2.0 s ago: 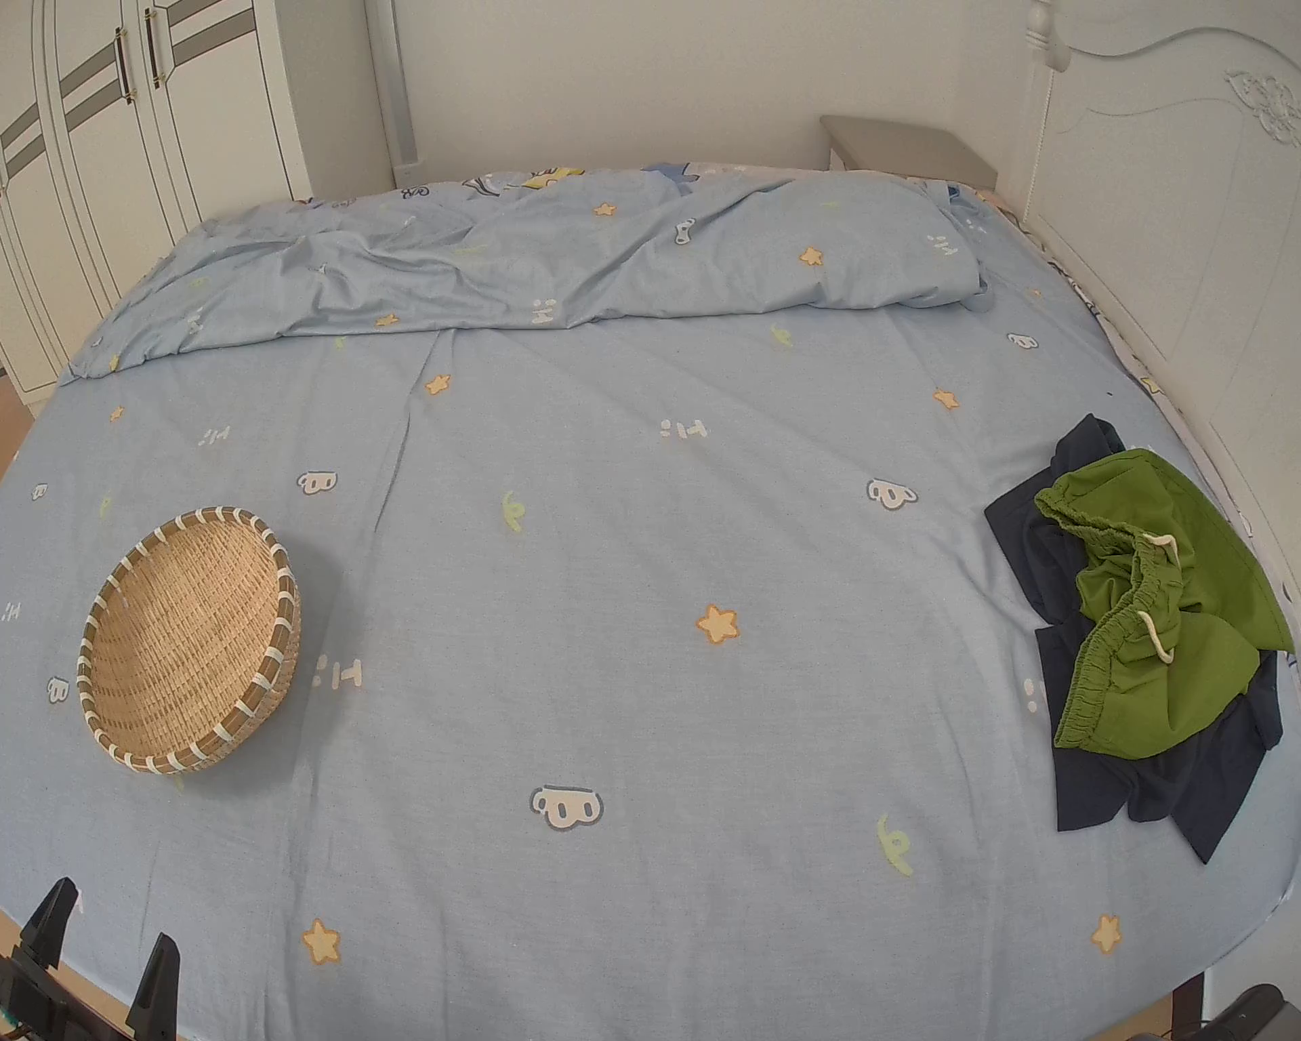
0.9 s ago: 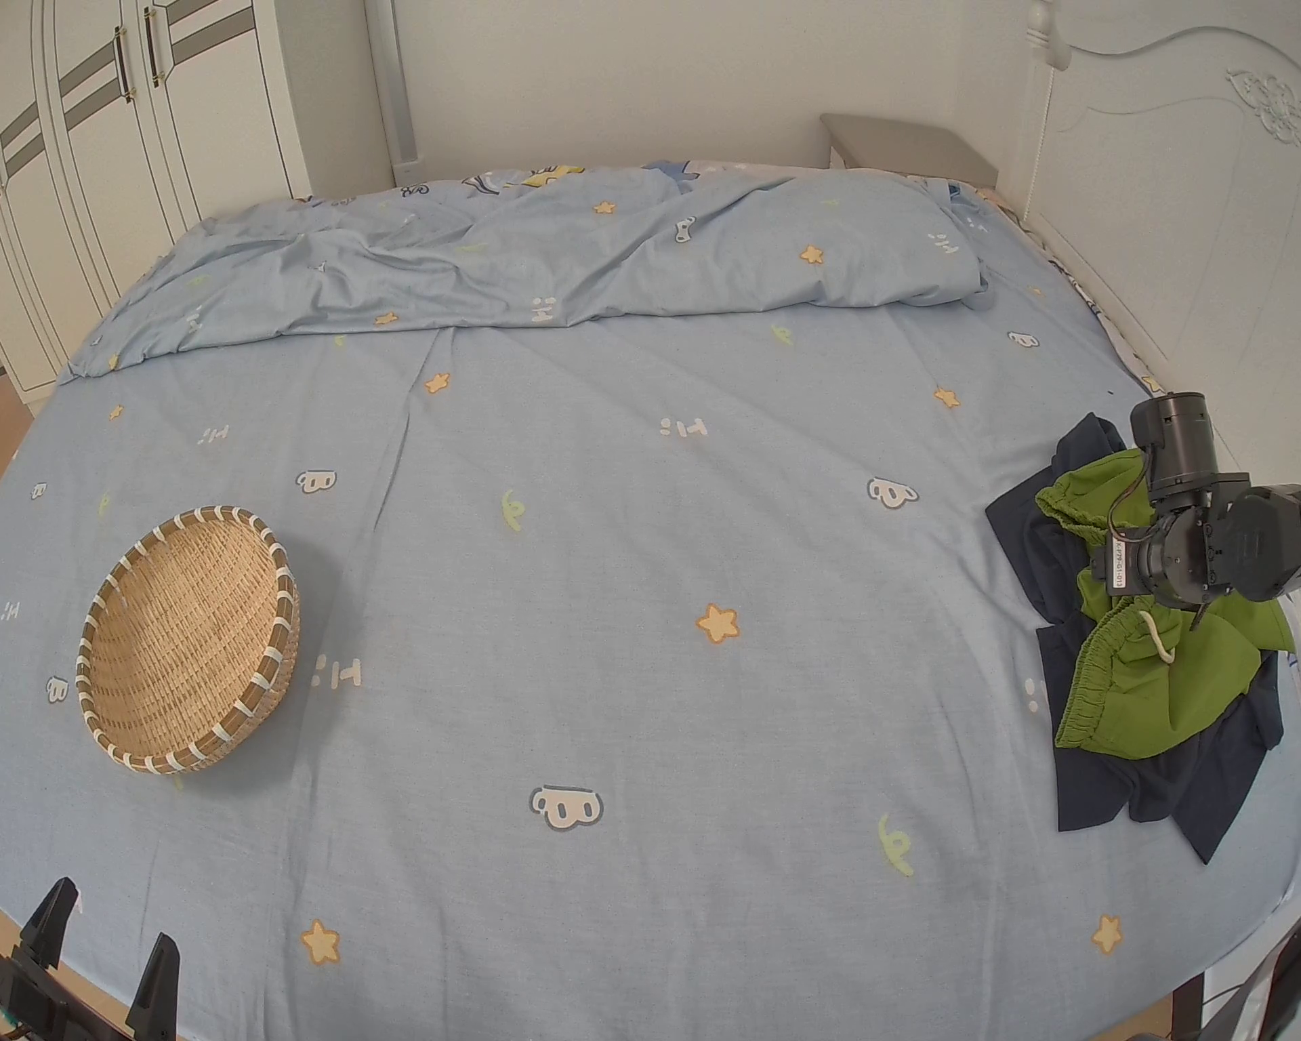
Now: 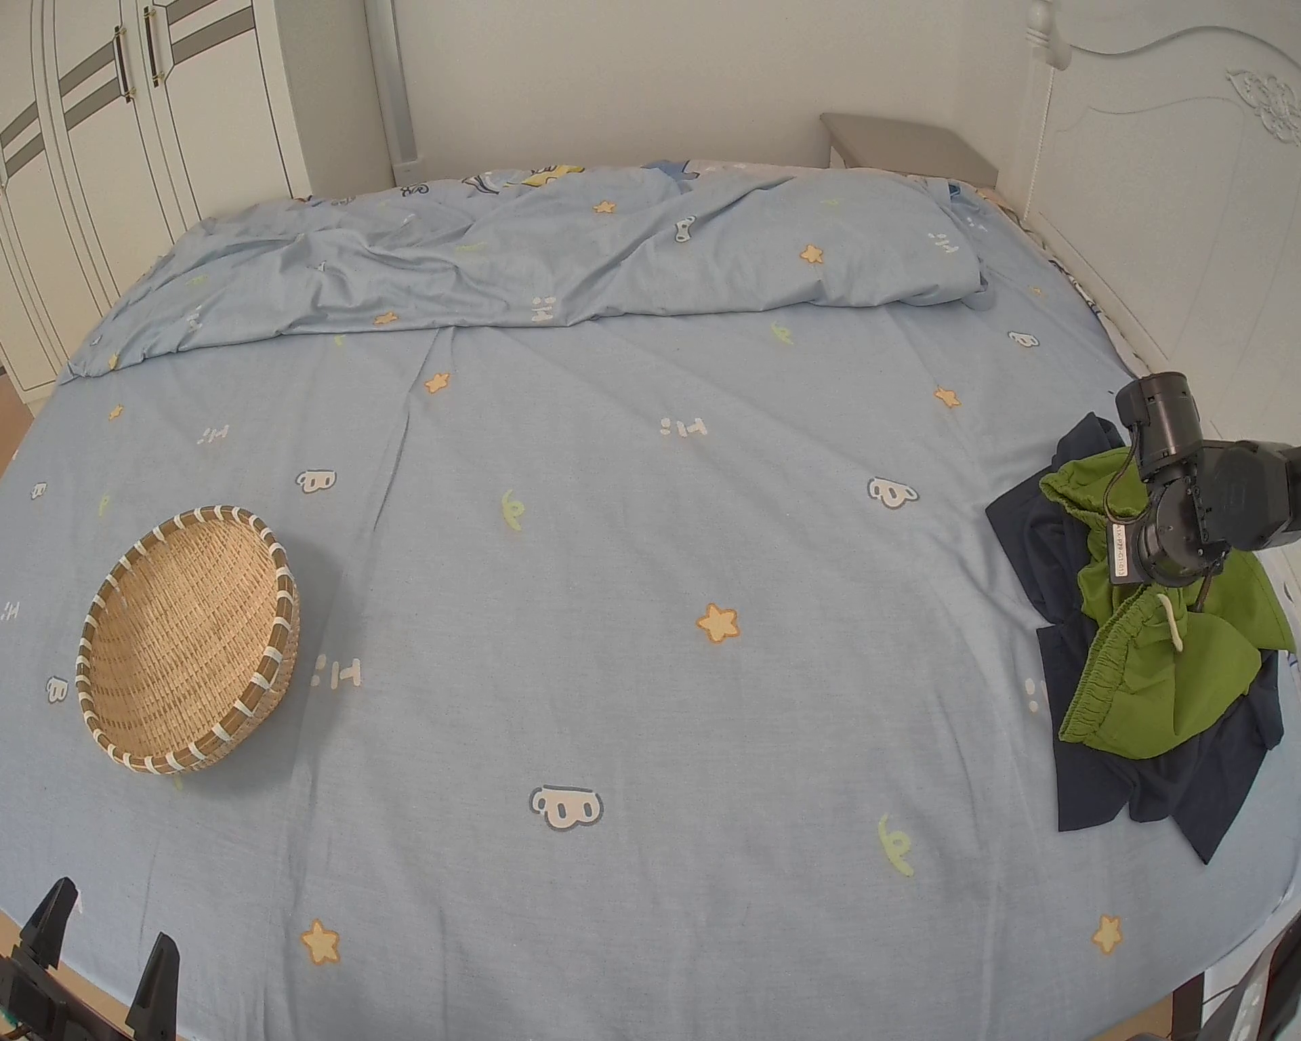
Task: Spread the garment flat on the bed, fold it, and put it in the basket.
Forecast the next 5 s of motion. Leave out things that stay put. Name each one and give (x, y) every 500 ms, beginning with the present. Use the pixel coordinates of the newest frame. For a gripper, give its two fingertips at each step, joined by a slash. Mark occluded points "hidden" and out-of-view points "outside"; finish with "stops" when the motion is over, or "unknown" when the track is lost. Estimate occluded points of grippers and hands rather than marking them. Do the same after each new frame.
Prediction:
green drawstring shorts: (1165, 602) (1155, 586) (1021, 628) (887, 670) (778, 705) (763, 712) (748, 720) stops
robot's left gripper: (66, 874)/(160, 932) (66, 874)/(160, 932) (66, 874)/(160, 932) (66, 874)/(160, 932) (66, 874)/(160, 932) (66, 874)/(160, 931) (44, 857)/(135, 921) (78, 761)/(130, 846) (283, 720)/(334, 771) (406, 785)/(450, 846) (451, 776)/(498, 844)
robot's right gripper: (1141, 560)/(1151, 559) (1085, 528)/(1096, 529) (943, 502)/(956, 508) (665, 523)/(683, 529) (552, 504)/(570, 511) (489, 635)/(624, 656) (612, 550)/(745, 590) (868, 497)/(955, 566) (1004, 477)/(1057, 550) (1041, 479)/(1085, 543) (1053, 478)/(1094, 542)

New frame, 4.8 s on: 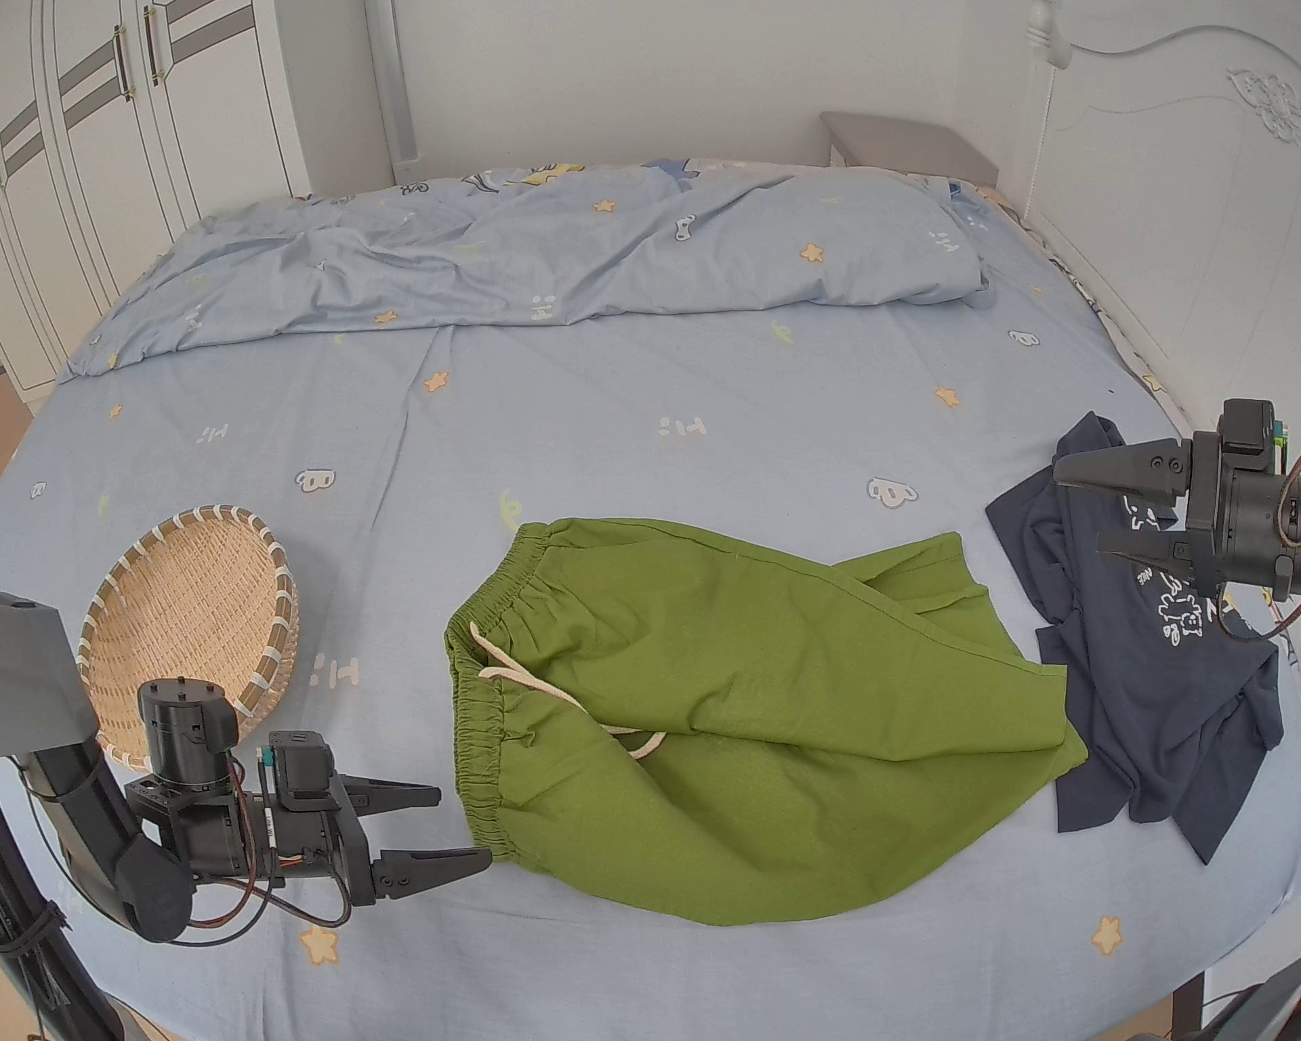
green drawstring shorts: (748, 720) (748, 720) (742, 718) (736, 716) (705, 730) (685, 738) (678, 737) (677, 734) (676, 735) (676, 737) (674, 747)
robot's left gripper: (432, 786)/(479, 848) (478, 785)/(524, 857) (506, 833)/(510, 839) (471, 850)/(475, 852) (411, 894)/(414, 893) (369, 882)/(371, 880) (365, 870)/(367, 868) (366, 863)/(368, 861) (367, 864)/(369, 862) (367, 865)/(369, 863) (351, 879)/(353, 875)
robot's right gripper: (1053, 476)/(1094, 540) (1051, 480)/(1092, 543) (1051, 480)/(1092, 544) (1049, 500)/(1091, 561) (1053, 652)/(1100, 687) (1054, 773)/(1099, 779) (1020, 805)/(1055, 820) (982, 820)/(1006, 835) (976, 803)/(995, 818) (989, 807)/(990, 808) (994, 826)/(996, 827)

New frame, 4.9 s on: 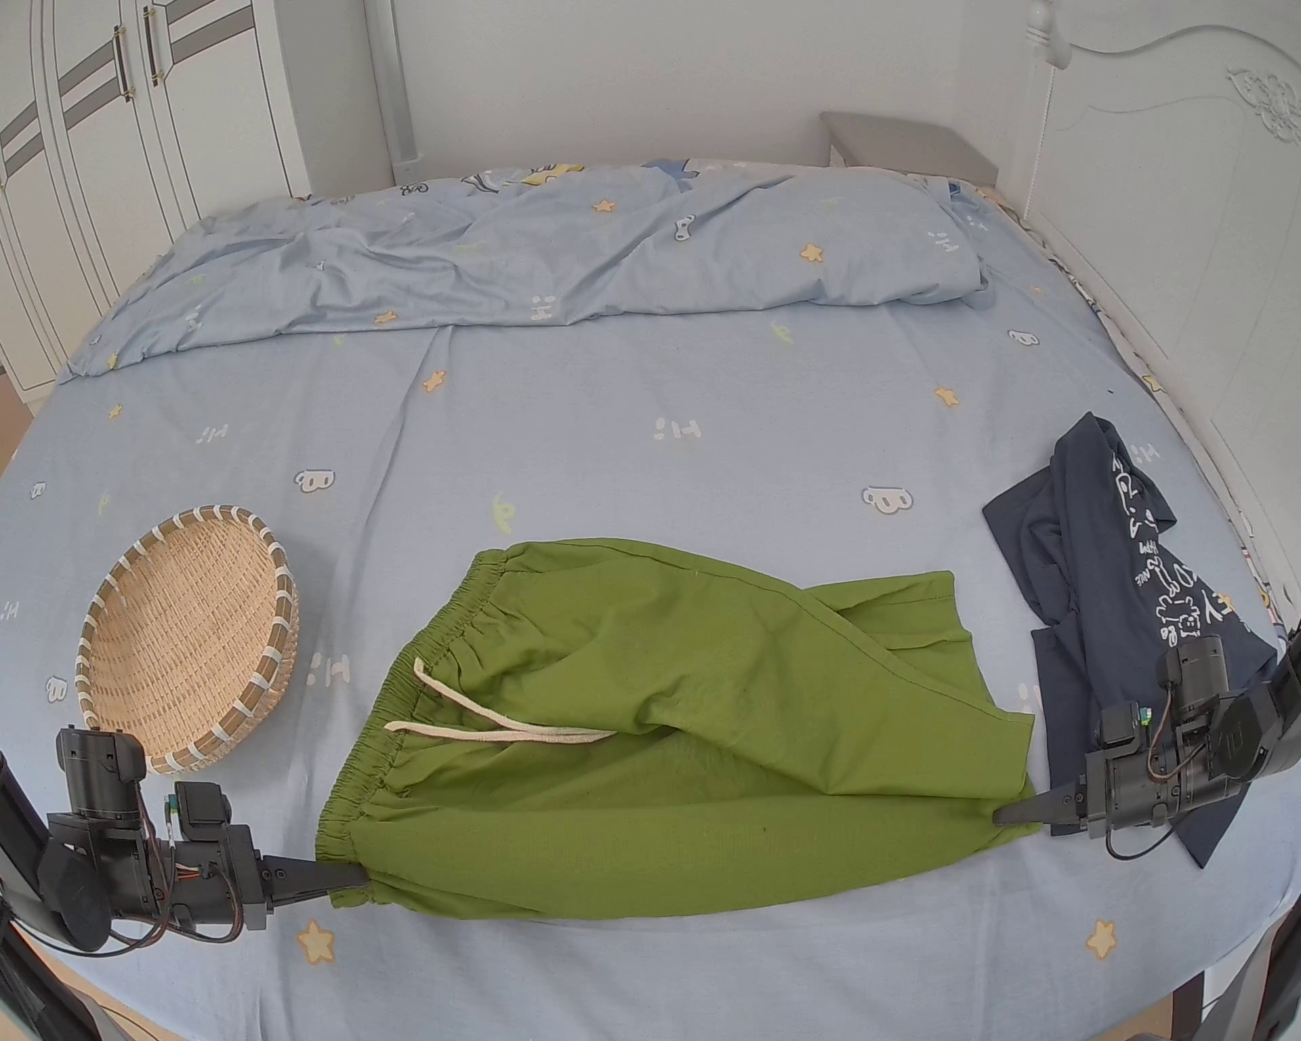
green drawstring shorts: (675, 738) (668, 784) (662, 830) (663, 847) (667, 856) stops
robot's left gripper: (353, 869)/(355, 865) (345, 911)/(347, 907) (325, 960)/(328, 959) (319, 986)/(324, 985) (327, 1010)/(333, 1010) (305, 1009)/(356, 1008) (241, 874)/(290, 859) (267, 628)/(318, 575) (397, 658)/(455, 604) (418, 683)/(476, 631) (458, 678)/(478, 661)
robot's right gripper: (991, 817)/(993, 818) (994, 914)/(997, 914) (995, 955)/(997, 955) (988, 960)/(991, 959) (992, 960)/(997, 959) (977, 970)/(1018, 957) (1015, 916)/(1056, 902) (1040, 789)/(1079, 780) (1014, 774)/(1051, 763) (1013, 775)/(1050, 764) (1014, 786)/(1052, 775)

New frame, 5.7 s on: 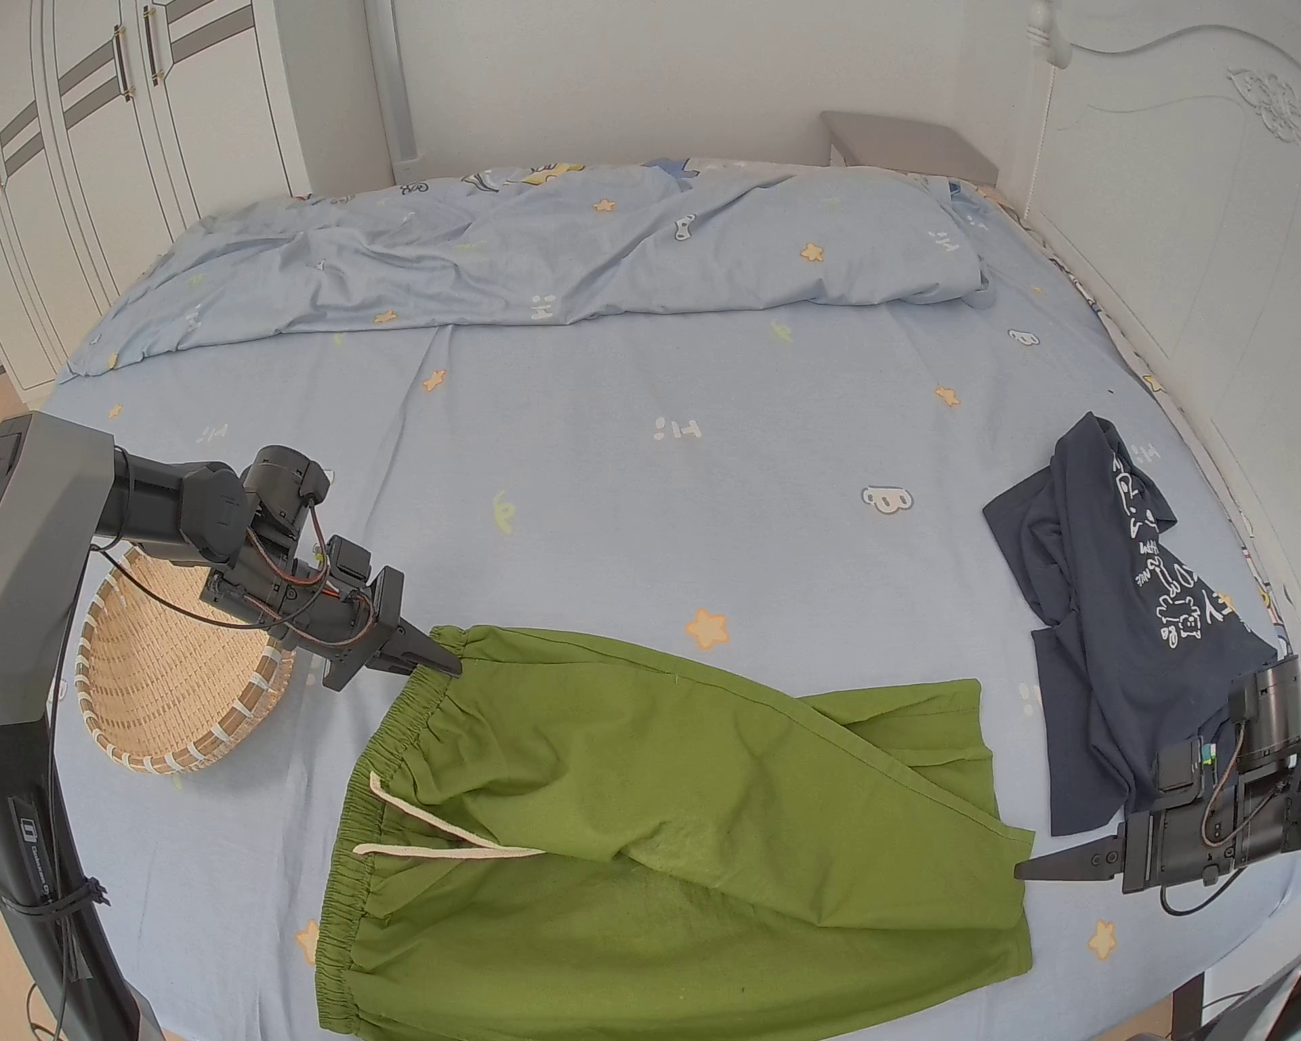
green drawstring shorts: (667, 854) (667, 854) (667, 854) (667, 852) (669, 846) (672, 801) (676, 756) (675, 722) (665, 716) (663, 736) (661, 746)
robot's left gripper: (446, 666)/(452, 661) (442, 662)/(448, 657) (442, 663)/(448, 657) (441, 662)/(447, 657) (437, 656)/(443, 651) (403, 623)/(409, 617) (360, 569)/(366, 564) (342, 544)/(349, 540) (336, 535)/(342, 531) (331, 544)/(353, 531) (317, 546)/(378, 509)
robot's right gripper: (1012, 873)/(1053, 867) (974, 858)/(1017, 857) (963, 844)/(1005, 848) (992, 836)/(996, 836) (1014, 794)/(1018, 795) (1022, 644)/(1025, 645) (982, 475)/(986, 477) (924, 409)/(930, 411) (884, 403)/(889, 405) (871, 422)/(894, 430) (853, 425)/(919, 450)

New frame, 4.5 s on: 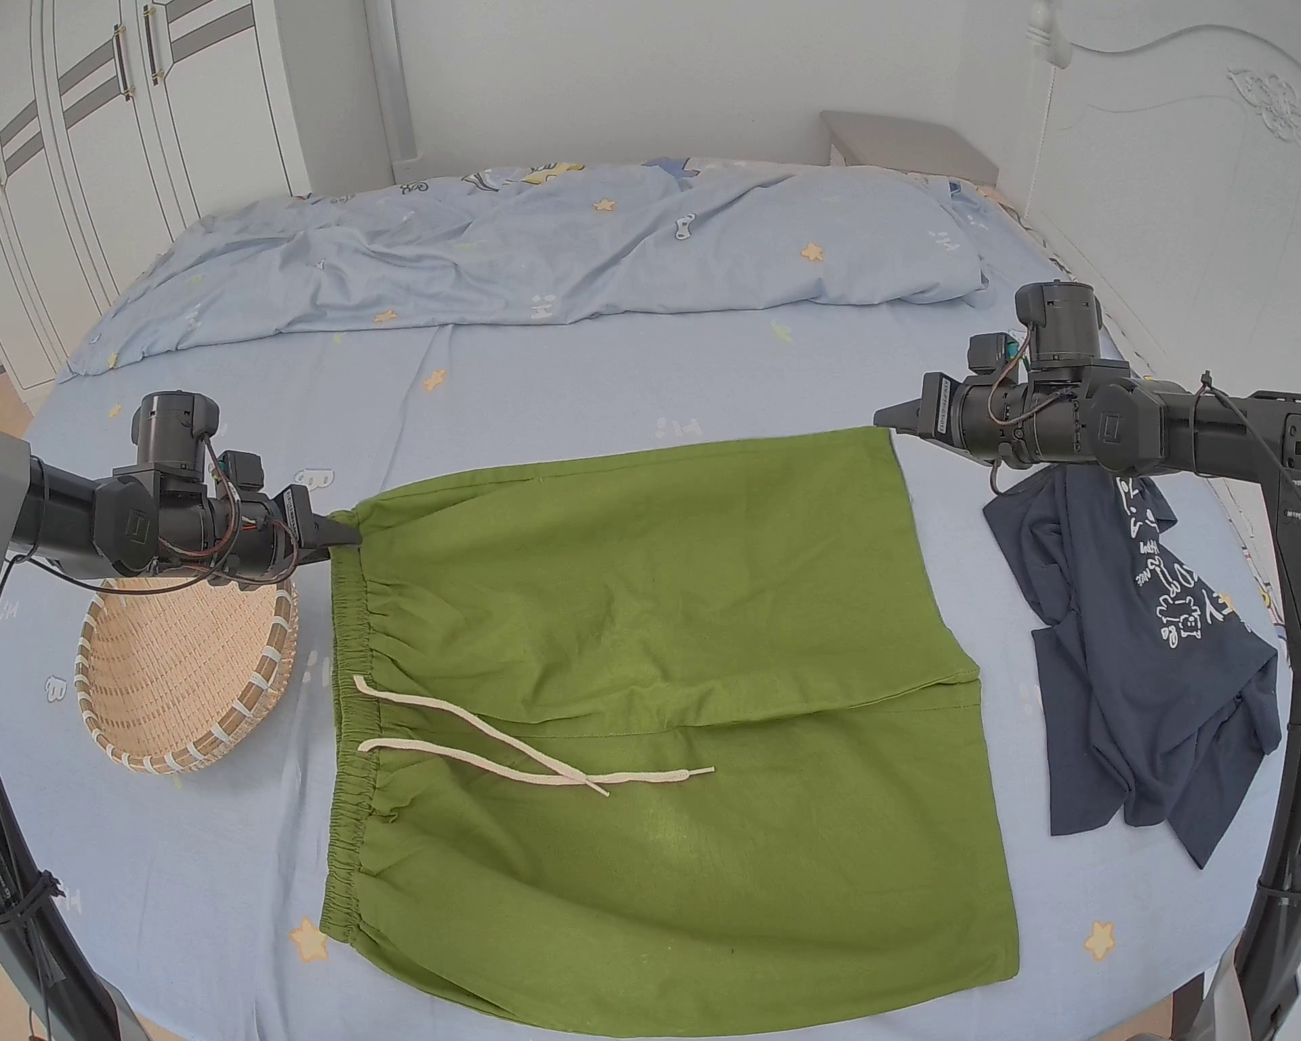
robot's left gripper: (331, 544)/(353, 531) (317, 546)/(378, 509) (311, 588)/(371, 535) (307, 862)/(361, 838) (315, 934)/(368, 929) (347, 910)/(390, 897) (364, 914)/(369, 911) (329, 921)/(334, 919) (324, 916)/(329, 914) stops
robot's right gripper: (871, 422)/(894, 430) (853, 425)/(919, 450) (911, 549)/(979, 578) (959, 761)/(1020, 762) (972, 823)/(1026, 804) (975, 820)/(1028, 801) (976, 828)/(1030, 809) (984, 955)/(1040, 931) (946, 984)/(1003, 957) (917, 992)/(967, 970) (915, 990)/(958, 973)

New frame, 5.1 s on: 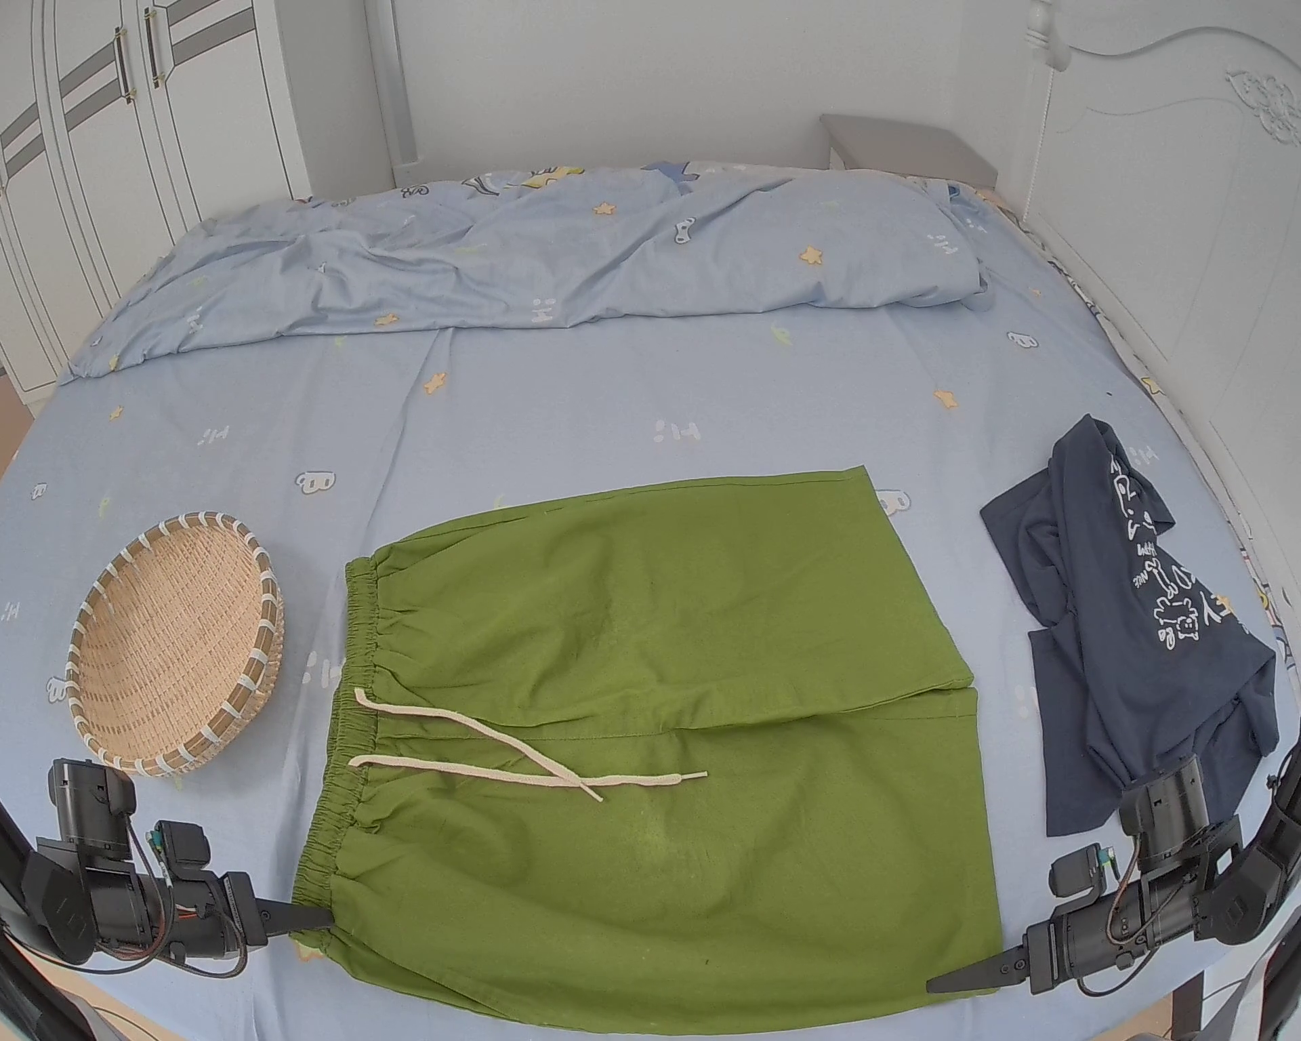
green drawstring shorts: (650, 752) (650, 756) (657, 771) (655, 725) (661, 683) (670, 643) (674, 611) (666, 608) (654, 619) stops
robot's left gripper: (317, 911)/(322, 909) (303, 908)/(308, 906) (303, 949)/(308, 945) (270, 841)/(275, 836) (258, 669)/(263, 661) (300, 590)/(305, 582) (313, 580)/(318, 572) (328, 567)/(333, 560) (337, 565)/(342, 558) (323, 590)/(362, 532) (338, 589)/(386, 517)
robot's right gripper: (921, 989)/(955, 975) (957, 1004)/(961, 1003) (976, 997)/(980, 996) (991, 842)/(994, 842) (1011, 526)/(1014, 531) (959, 424)/(963, 430) (939, 428)/(944, 433) (912, 428)/(917, 433) (897, 481)/(901, 485) (877, 488)/(891, 502) (847, 478)/(901, 527)

